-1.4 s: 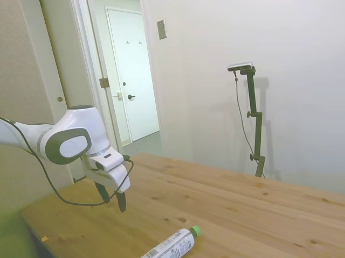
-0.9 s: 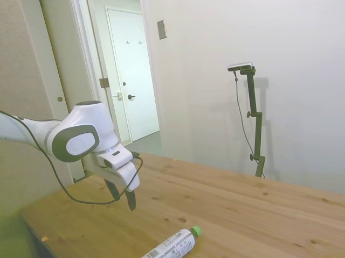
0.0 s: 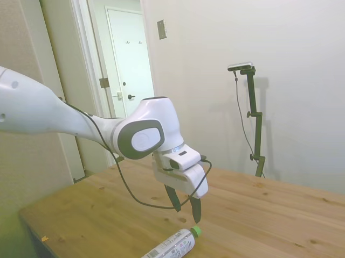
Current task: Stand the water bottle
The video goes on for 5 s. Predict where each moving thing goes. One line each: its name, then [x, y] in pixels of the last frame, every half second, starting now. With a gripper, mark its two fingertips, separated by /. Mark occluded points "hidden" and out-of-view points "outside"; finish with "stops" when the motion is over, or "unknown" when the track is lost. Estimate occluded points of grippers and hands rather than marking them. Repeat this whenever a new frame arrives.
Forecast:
white water bottle with green cap: [170, 248] [170, 248] [170, 248] [170, 248] [169, 248] [171, 239] [175, 207] [182, 189] [194, 176] [201, 167] [203, 170]
gripper: [196, 217]/[179, 208] [205, 233]/[188, 223] [203, 237]/[187, 227] [203, 239]/[188, 229] [201, 238]/[191, 232] [199, 226]/[194, 224] [195, 186]/[192, 183] [192, 169]/[190, 166] [202, 148]/[202, 146] [202, 146]/[202, 143] [203, 150]/[204, 148]

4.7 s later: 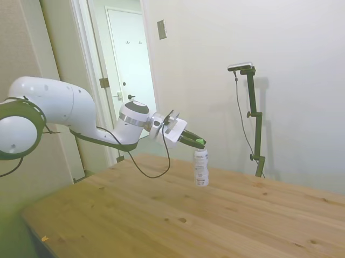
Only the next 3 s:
white water bottle with green cap: [201, 166] [203, 171] [203, 174] [202, 176] stops
gripper: [202, 146]/[203, 144] [204, 153]/[205, 150] [203, 154]/[204, 152] [201, 154]/[204, 149] [189, 146]/[191, 141] [161, 163]/[158, 159] [136, 181]/[126, 176]

